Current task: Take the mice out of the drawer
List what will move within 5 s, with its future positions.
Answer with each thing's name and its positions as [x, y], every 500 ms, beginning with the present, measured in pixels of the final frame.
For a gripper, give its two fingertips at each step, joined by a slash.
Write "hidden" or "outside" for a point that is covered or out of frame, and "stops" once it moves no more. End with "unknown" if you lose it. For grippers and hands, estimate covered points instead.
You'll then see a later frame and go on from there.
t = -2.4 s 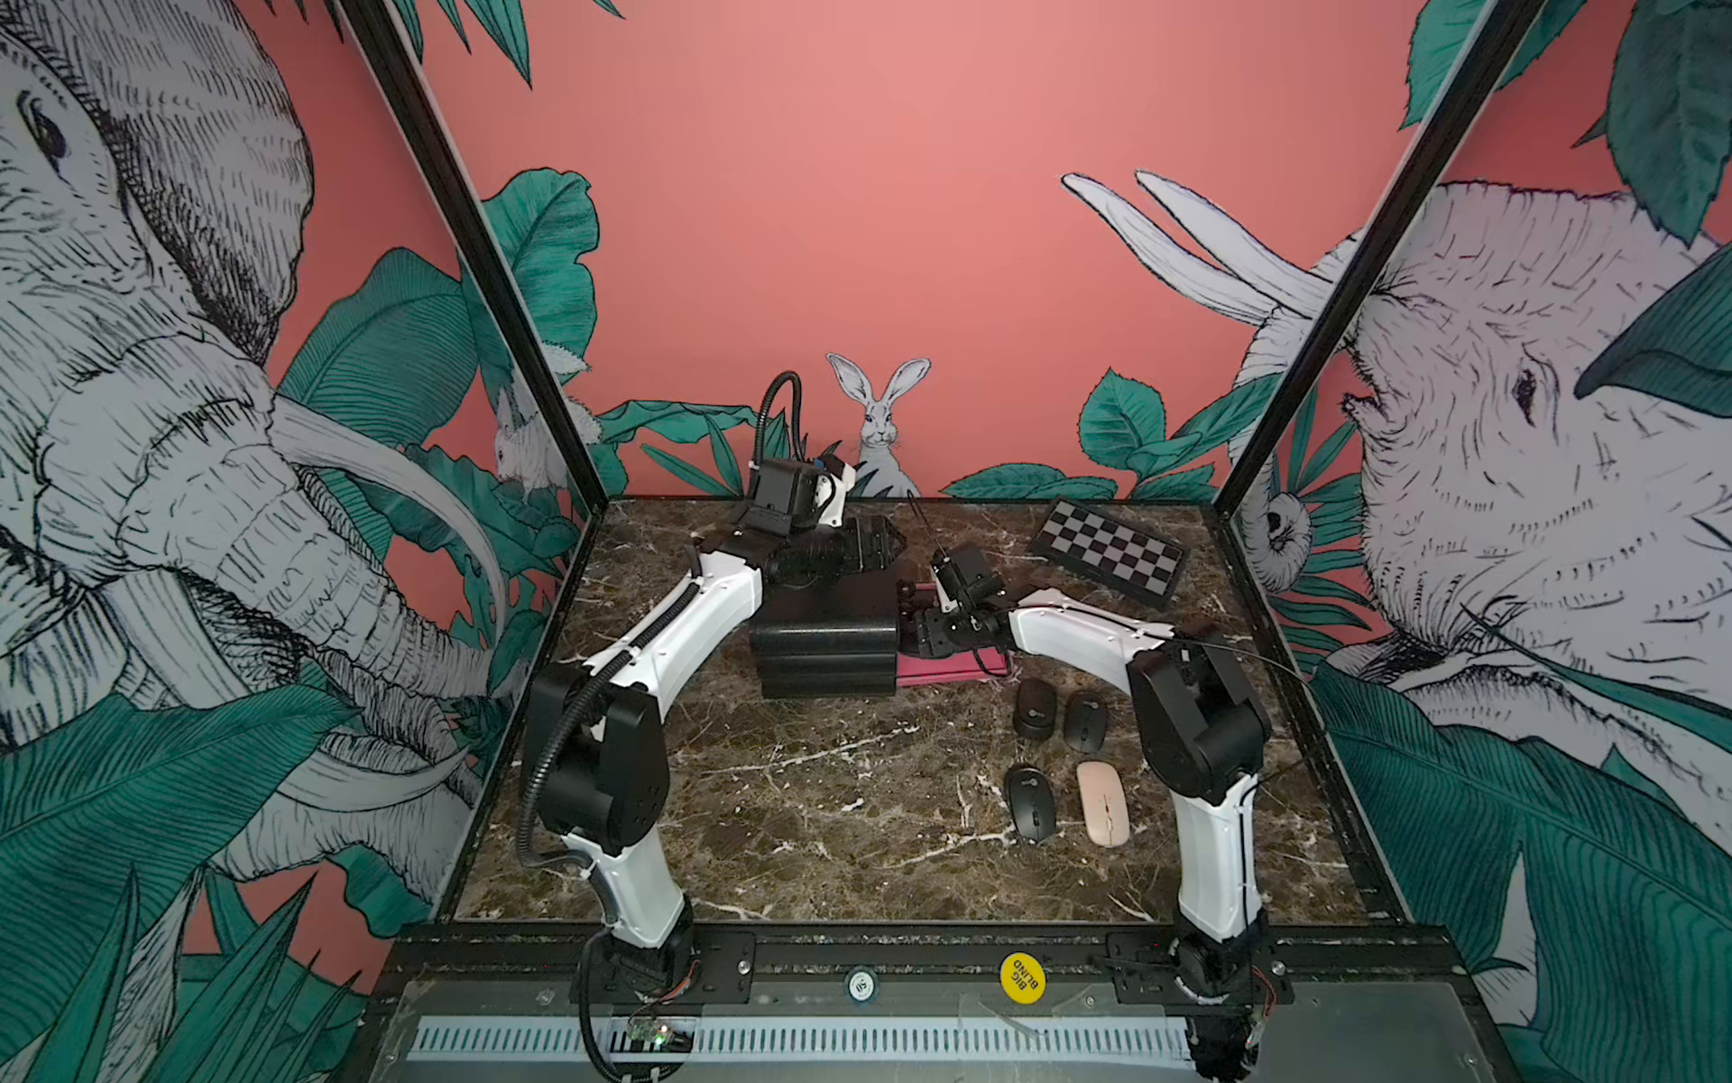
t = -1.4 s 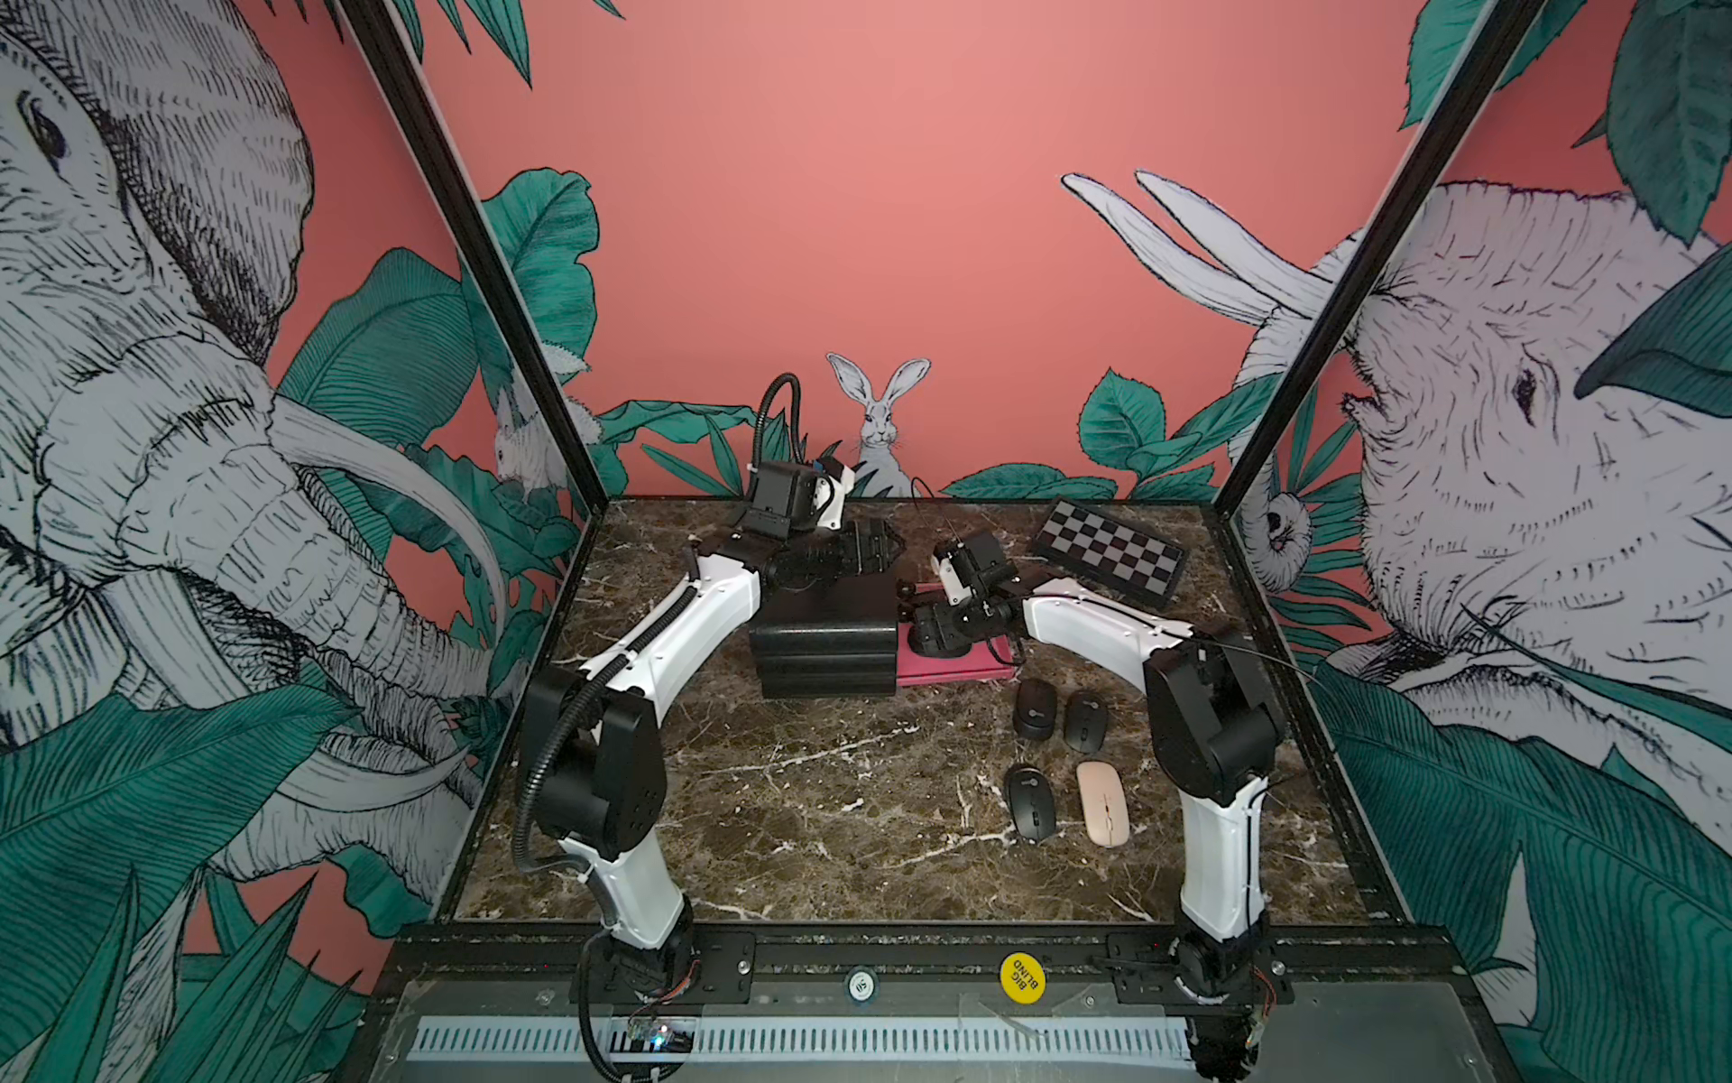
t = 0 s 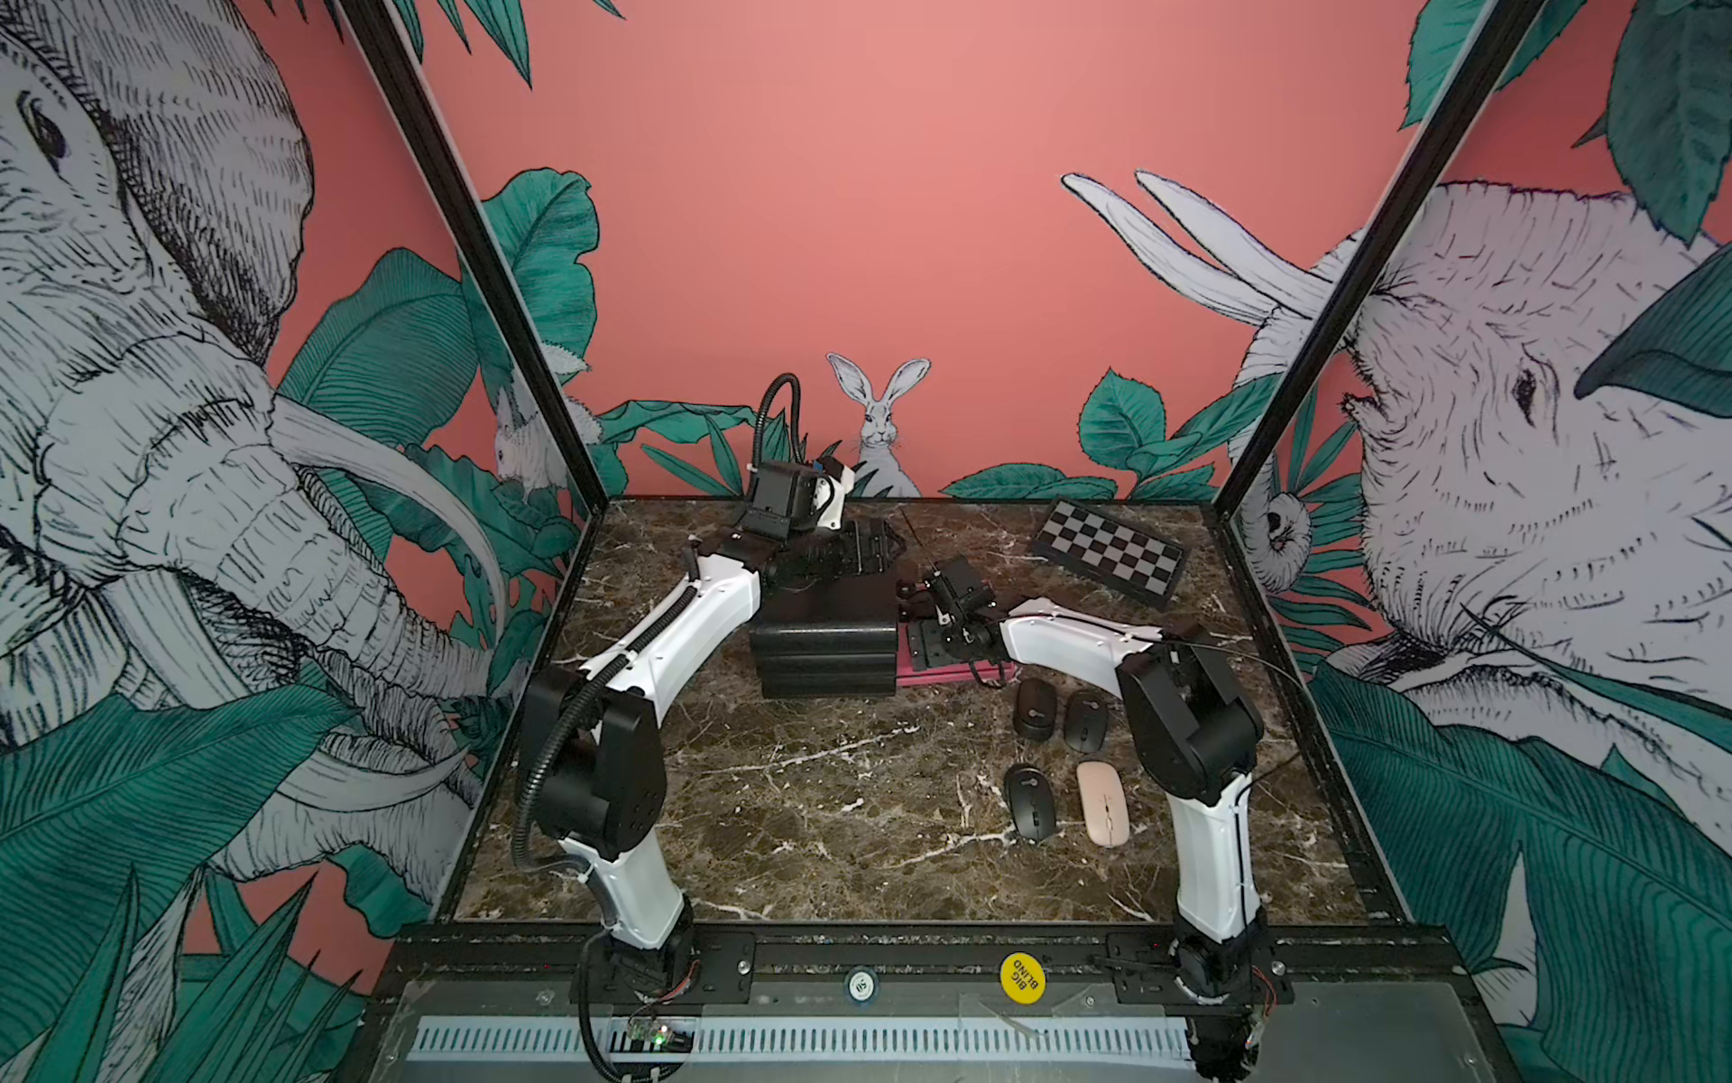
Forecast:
black computer mouse: [936, 642] [942, 642] [942, 642] [942, 642] [942, 642] [942, 642] [947, 637] [974, 634] [1019, 636] [1075, 645] [1080, 650]
right gripper: [915, 666]/[912, 631] [926, 653]/[918, 621] [931, 657]/[912, 629] [939, 666]/[912, 636] [938, 666]/[911, 635] [937, 666]/[910, 634] [943, 663]/[914, 630] [970, 658]/[948, 625] [1012, 657]/[1000, 620] [1059, 665]/[1054, 621] [1062, 667]/[1059, 622]

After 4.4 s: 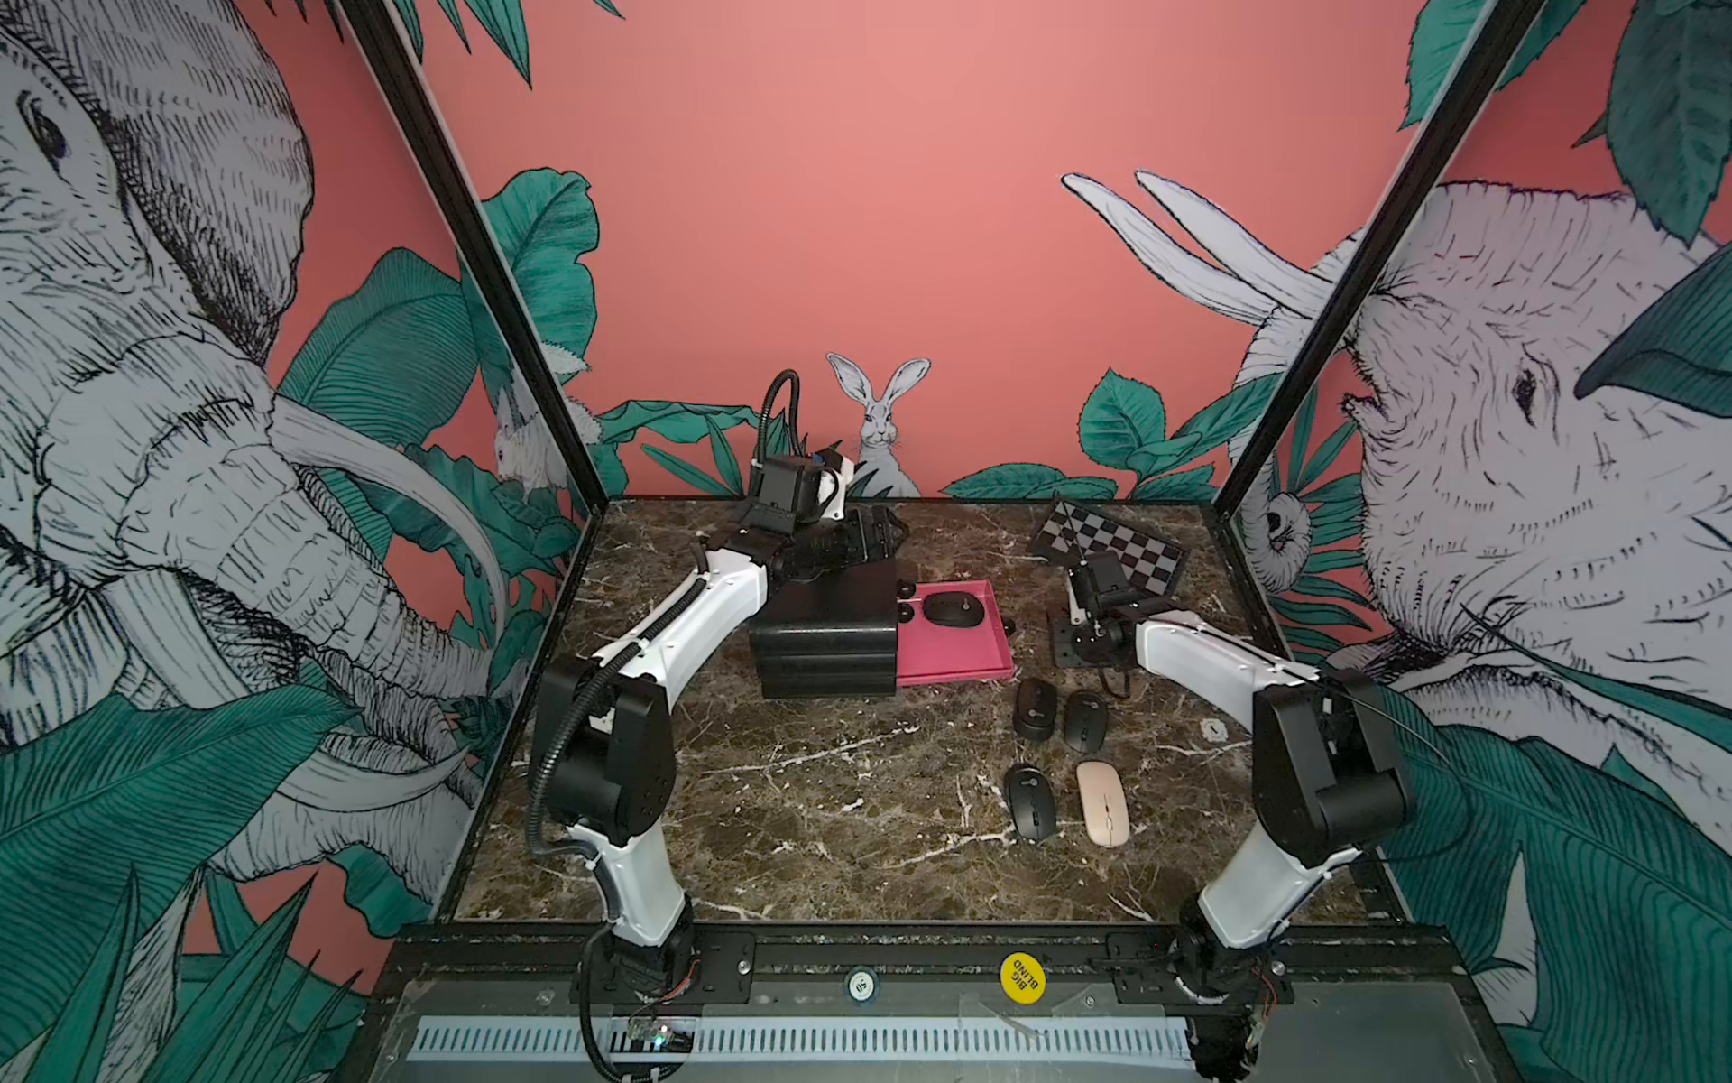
right gripper: [1058, 663]/[1053, 620] [1064, 671]/[1061, 625] [1050, 639]/[1048, 597] [1030, 609]/[1030, 572] [933, 612]/[941, 577] [931, 618]/[930, 581] [935, 625]/[926, 592] [945, 641]/[920, 613] stops

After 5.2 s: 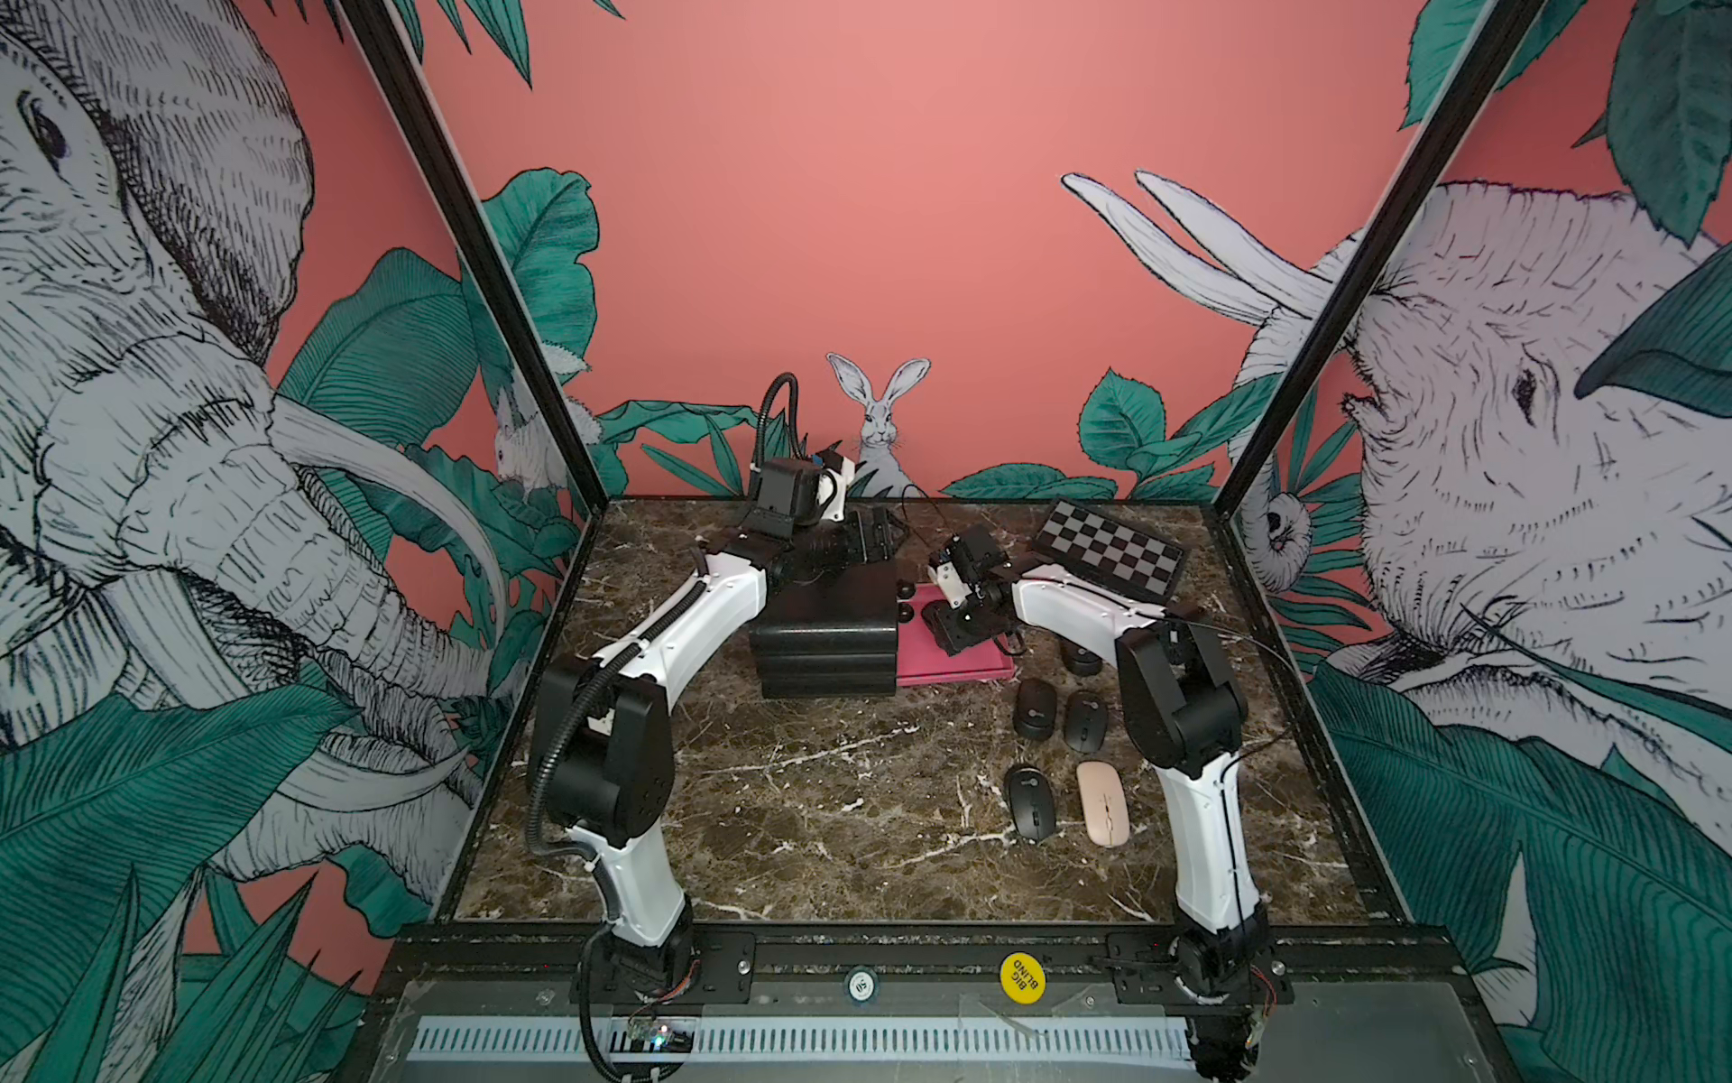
black computer mouse: [953, 623] [1003, 637] [1053, 642] [1047, 643] stops
pink drawer: [950, 631] [950, 631] [950, 631] [950, 631] [950, 631] [950, 631] [950, 631] [950, 631] [945, 633] [933, 634] [902, 635]
left gripper: [904, 541]/[899, 525] [906, 537]/[901, 521] [907, 536]/[901, 520] [907, 538]/[901, 522] [907, 539]/[901, 523] [907, 539]/[901, 523] [879, 536]/[873, 520] [830, 550]/[826, 532] [781, 578]/[780, 559] [796, 582]/[794, 563] [804, 581]/[801, 562]
right gripper: [950, 650]/[926, 615] [997, 664]/[978, 623] [1043, 665]/[1028, 627] [1033, 662]/[1025, 626] [1018, 665]/[1013, 628] [1018, 647]/[1016, 611] [1008, 600]/[1008, 567] [1011, 607]/[1009, 575] [1008, 626]/[1002, 593] [993, 630]/[988, 598] [962, 635]/[958, 601]

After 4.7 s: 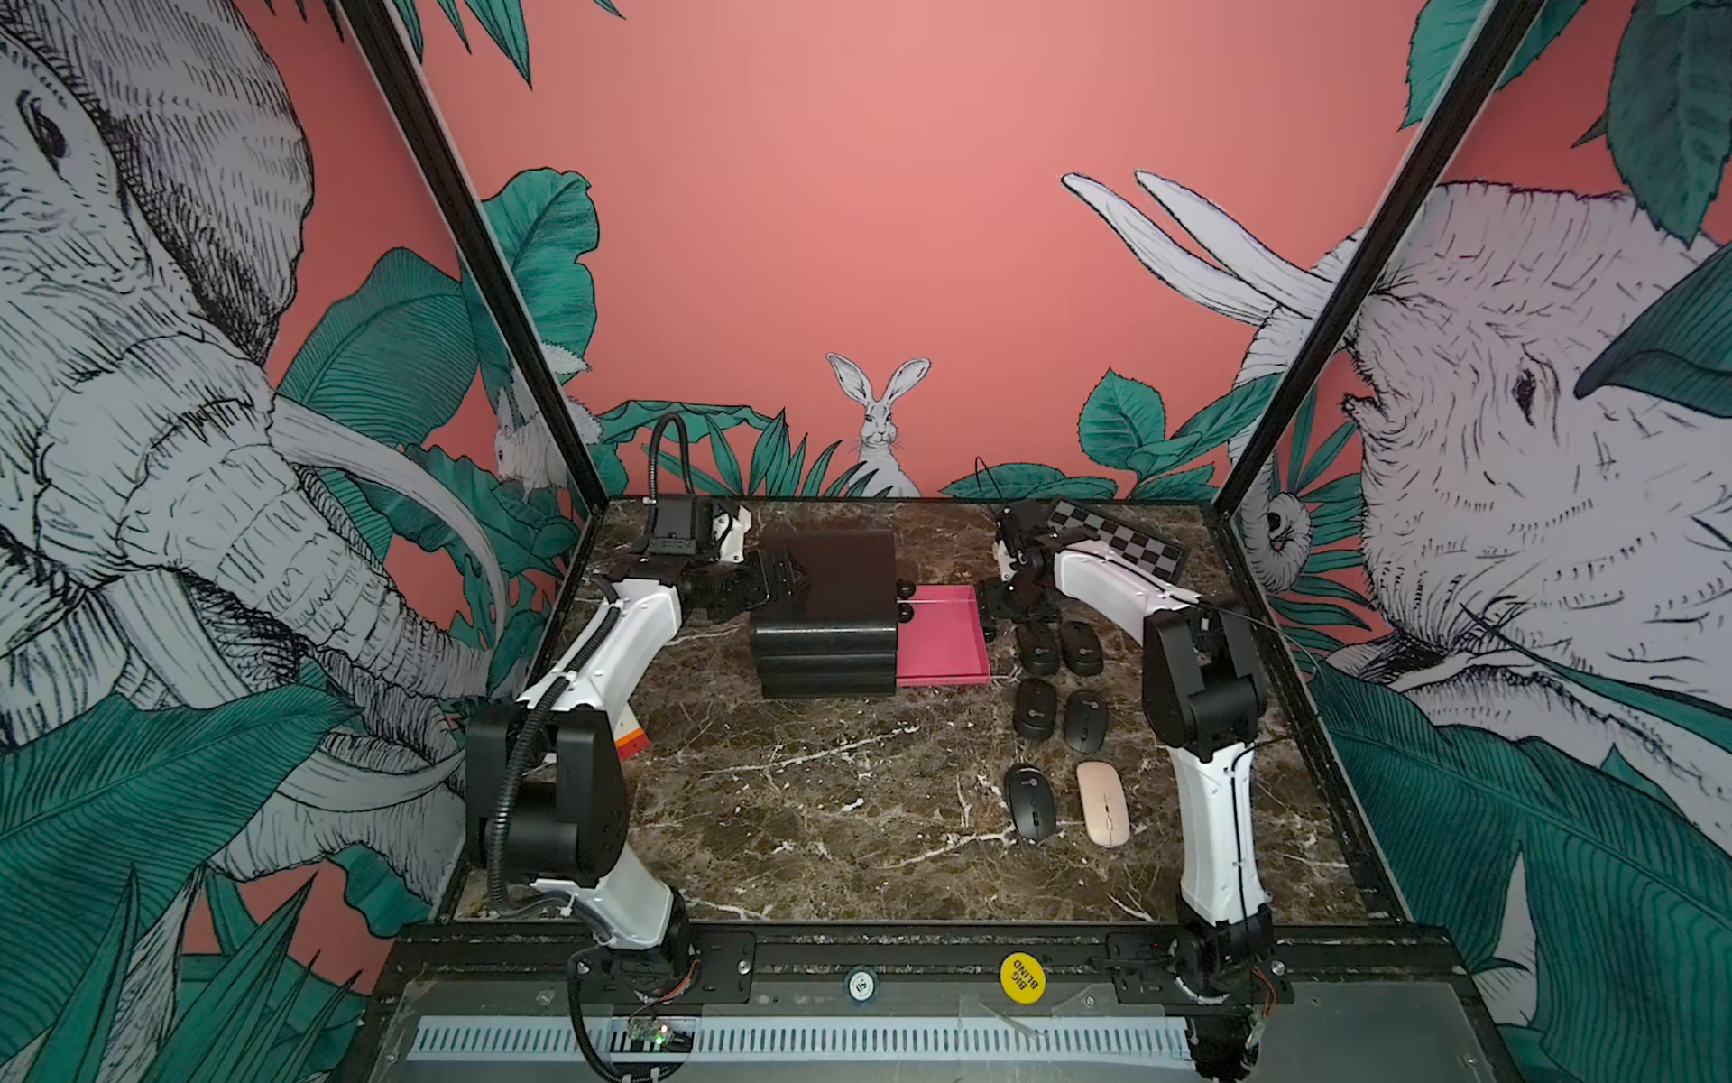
pink drawer: [928, 634] [890, 636] [861, 636] [855, 636] stops
left gripper: [804, 582]/[801, 563] [804, 580]/[801, 561] [804, 579]/[801, 560] [807, 578]/[805, 559] [809, 577]/[806, 558] [809, 577]/[806, 558] [809, 577]/[806, 558] [805, 577]/[802, 558] [756, 612]/[755, 594] [741, 643]/[741, 625] [743, 667]/[743, 650]
right gripper: [988, 631]/[982, 598] [949, 637]/[946, 602] [923, 635]/[920, 604] [938, 618]/[936, 597] [940, 638]/[939, 622] [921, 651]/[921, 635] [910, 649]/[910, 633] [973, 618]/[973, 600] [1095, 628]/[1095, 609] [1131, 654]/[1131, 635] [1131, 677]/[1131, 658]

